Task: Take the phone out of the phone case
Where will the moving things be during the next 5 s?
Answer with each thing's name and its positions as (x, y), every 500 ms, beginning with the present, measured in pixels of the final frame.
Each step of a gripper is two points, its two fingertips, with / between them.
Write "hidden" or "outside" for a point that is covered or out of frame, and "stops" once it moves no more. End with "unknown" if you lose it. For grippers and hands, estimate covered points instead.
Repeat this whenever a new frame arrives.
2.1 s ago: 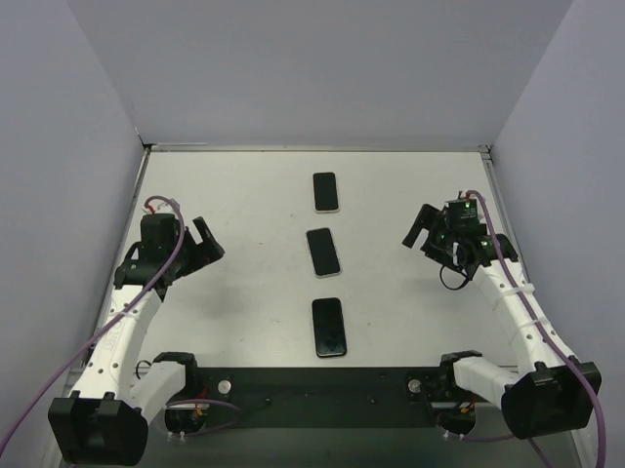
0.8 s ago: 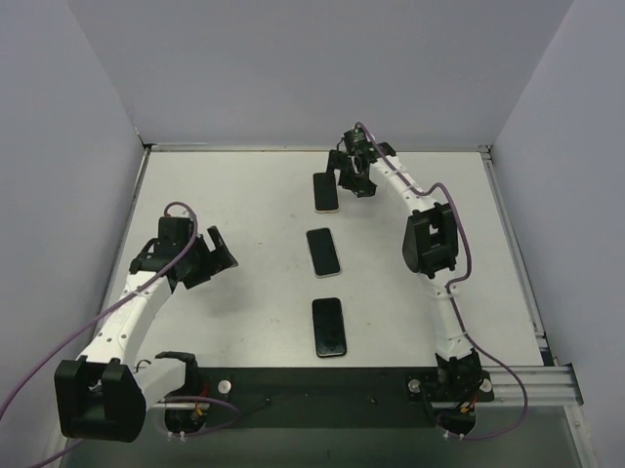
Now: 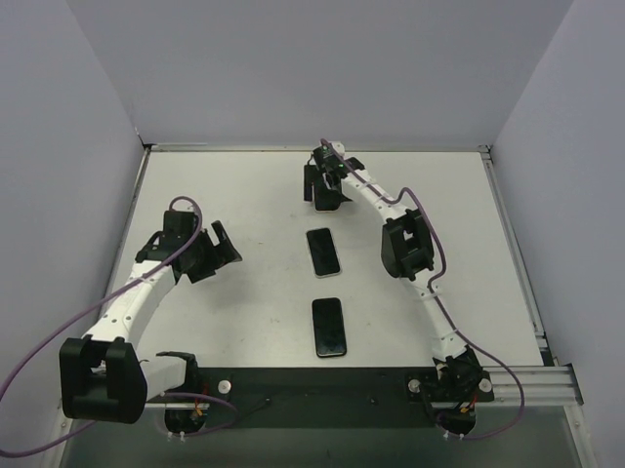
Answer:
blue phone: (325, 192) (325, 192) (326, 193) (345, 216) (363, 238) (381, 260) (386, 266) (388, 269) (385, 265) (370, 246) (355, 227)
translucent phone case: (325, 192) (325, 192) (326, 193) (345, 216) (363, 238) (381, 260) (386, 266) (388, 269) (385, 265) (370, 246) (355, 227)
robot's left gripper: (214, 271)/(240, 257) (215, 271)/(240, 257) (215, 270)/(240, 257) (221, 264)/(244, 249) (252, 266)/(272, 250) (324, 274)/(344, 260) (358, 273)/(376, 257) (373, 277)/(388, 265) (384, 268)/(386, 266) (358, 233)/(360, 231) (352, 209)/(353, 208)
robot's right gripper: (312, 201)/(342, 201) (312, 205)/(339, 202) (315, 206)/(337, 203) (342, 229)/(366, 229) (367, 261)/(391, 267) (368, 271)/(391, 279) (373, 278)/(396, 287) (373, 282)/(396, 290) (369, 278)/(396, 288) (372, 239)/(404, 250) (371, 227)/(380, 237)

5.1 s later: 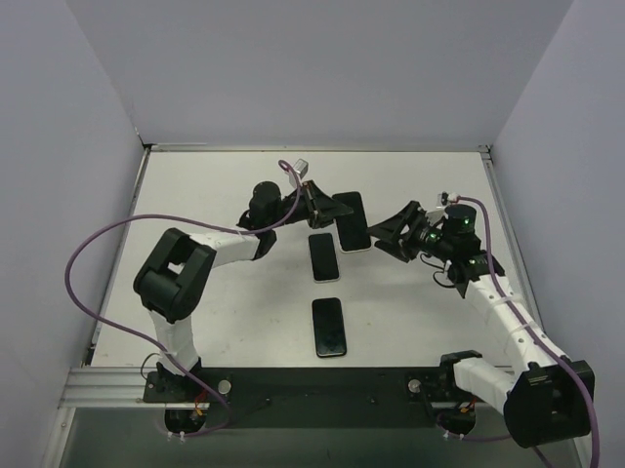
blue phone: (352, 221) (349, 214) (349, 207) (348, 187) (347, 169) (349, 145) (346, 122) (346, 102) (352, 109) (357, 126) (357, 149)
translucent phone case: (352, 222) (349, 215) (349, 207) (348, 187) (347, 169) (349, 145) (346, 122) (346, 102) (352, 109) (357, 126) (357, 149)
robot's left gripper: (351, 211)/(352, 209) (349, 201)/(348, 199) (347, 199)/(347, 197) (344, 178)/(343, 176) (342, 160)/(342, 159) (348, 132)/(347, 130) (341, 115)/(340, 113) (341, 90)/(340, 88) (350, 102)/(348, 100) (359, 113)/(358, 111) (368, 141)/(367, 139)
robot's right gripper: (368, 230)/(375, 241) (369, 231)/(370, 237) (369, 227)/(369, 229) (372, 197)/(370, 201) (373, 178)/(370, 181) (382, 151)/(378, 154) (378, 128)/(373, 130) (379, 108)/(373, 110) (384, 125)/(381, 127) (379, 145)/(380, 147) (360, 184)/(361, 187)

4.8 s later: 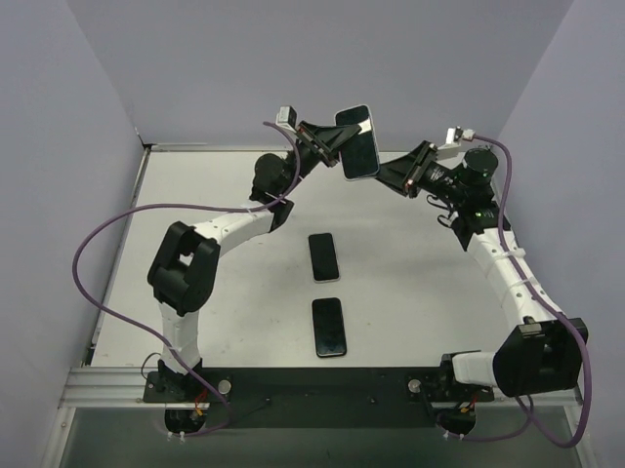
blue phone: (357, 142) (355, 164) (375, 202) (384, 225) (402, 236) (399, 246) (395, 259) (387, 266) (374, 261) (369, 259) (368, 259)
translucent phone case: (357, 142) (355, 164) (375, 203) (384, 226) (403, 237) (400, 247) (396, 259) (388, 266) (376, 262) (371, 260) (370, 260)
robot's left gripper: (364, 130)/(363, 128) (366, 153)/(365, 151) (390, 207)/(389, 201) (402, 244)/(403, 231) (394, 262)/(397, 250) (387, 257)/(391, 245) (367, 260)/(377, 247) (361, 263)/(376, 252) (351, 272)/(369, 264) (345, 274)/(362, 272) (346, 274)/(361, 273)
robot's right gripper: (368, 170)/(368, 173) (359, 193)/(358, 196) (383, 227)/(385, 230) (394, 247)/(397, 249) (411, 245)/(414, 248) (415, 249)/(418, 252) (406, 266)/(411, 267) (390, 272)/(394, 272) (374, 274)/(378, 275) (369, 279)/(373, 280) (367, 279)/(371, 280)

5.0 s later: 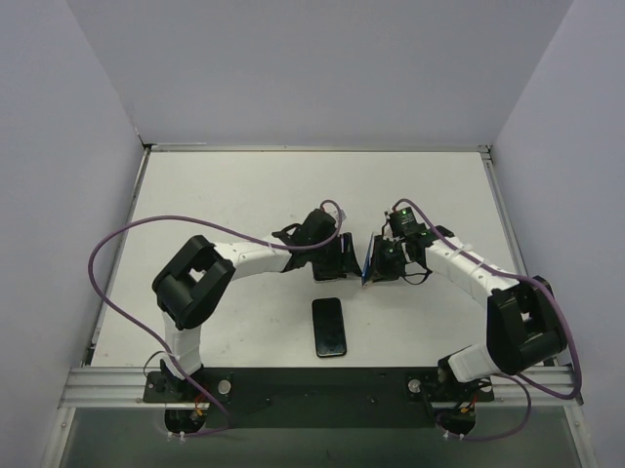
blue phone: (368, 259) (368, 259) (369, 259) (370, 259) (370, 259) (370, 259) (370, 259) (367, 260) (360, 260) (322, 251) (269, 238)
translucent phone case: (370, 260) (371, 260) (371, 260) (372, 260) (372, 260) (372, 260) (372, 260) (379, 259) (403, 254) (424, 247) (445, 244)
robot's left gripper: (346, 275)/(361, 273) (353, 261)/(369, 260) (355, 264)/(369, 264) (361, 264)/(370, 265) (359, 265)/(367, 266) (364, 266)/(369, 267) (365, 266)/(370, 267) (365, 265)/(370, 266) (351, 263)/(351, 263) (317, 225)/(317, 225) (242, 217)/(242, 217)
robot's right gripper: (367, 279)/(371, 280) (366, 279)/(370, 280) (366, 279)/(370, 280) (369, 279)/(373, 280) (369, 278)/(372, 279) (369, 278)/(373, 279) (373, 278)/(377, 280) (374, 277)/(378, 279) (408, 270)/(412, 272) (442, 244)/(445, 247) (434, 230)/(460, 255)

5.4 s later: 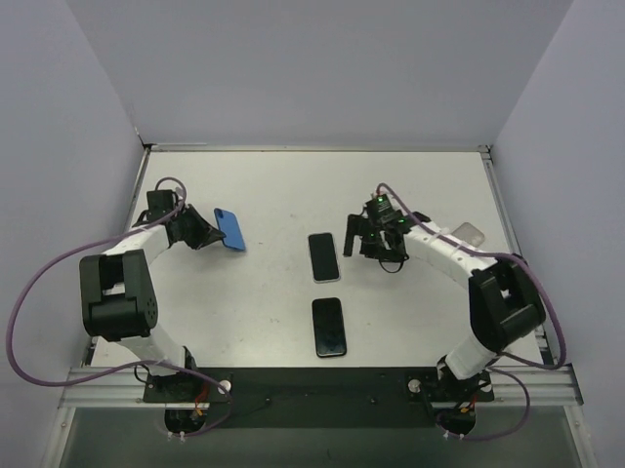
blue phone: (229, 229) (228, 223) (223, 213) (218, 202) (215, 197) stops
black phone in clear case: (323, 257) (323, 258) (324, 259) (324, 260) (324, 260) (323, 262) (324, 260) (326, 259) (326, 252) (322, 242) (319, 232)
robot's left gripper: (223, 235)/(223, 235) (221, 232)/(221, 232) (211, 209)/(211, 209) (200, 217)/(212, 201) (235, 231)/(255, 216) (295, 266)/(308, 251) (318, 267)/(322, 261) (326, 259)/(327, 257) (325, 241)/(326, 240) (321, 224)/(321, 223) (319, 223)/(318, 221)
robot's right gripper: (346, 255)/(379, 260) (312, 279)/(345, 276) (306, 274)/(339, 270) (309, 272)/(333, 270) (313, 275)/(338, 274) (312, 281)/(337, 280) (314, 283)/(339, 282) (315, 280)/(341, 280) (341, 251)/(369, 258) (343, 249)/(350, 255) (334, 245)/(335, 247)

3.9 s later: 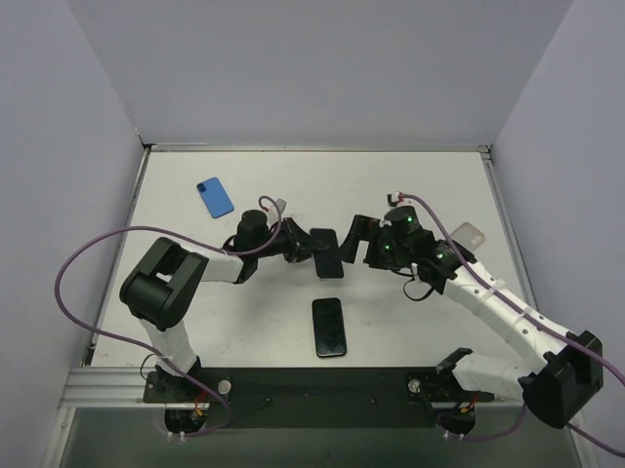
black phone in clear case: (326, 254) (323, 244) (320, 234) (316, 223) (312, 202) (305, 179) (299, 159) (299, 157) (300, 167) (304, 164) (313, 145)
robot's left gripper: (326, 247)/(327, 246) (322, 223)/(322, 221) (319, 223)/(319, 221) (316, 219)/(316, 217) (310, 202)/(310, 200) (302, 175)/(302, 174) (293, 148)/(292, 147) (295, 150)/(294, 148) (296, 161)/(295, 160) (302, 162)/(301, 160) (308, 140)/(306, 139)
robot's right gripper: (336, 253)/(367, 259) (345, 248)/(352, 254) (335, 245)/(337, 249) (335, 238)/(336, 240) (336, 215)/(335, 219) (333, 188)/(331, 191) (330, 155)/(327, 158) (334, 148)/(330, 152) (335, 157)/(331, 162) (337, 155)/(333, 160) (345, 139)/(341, 143)

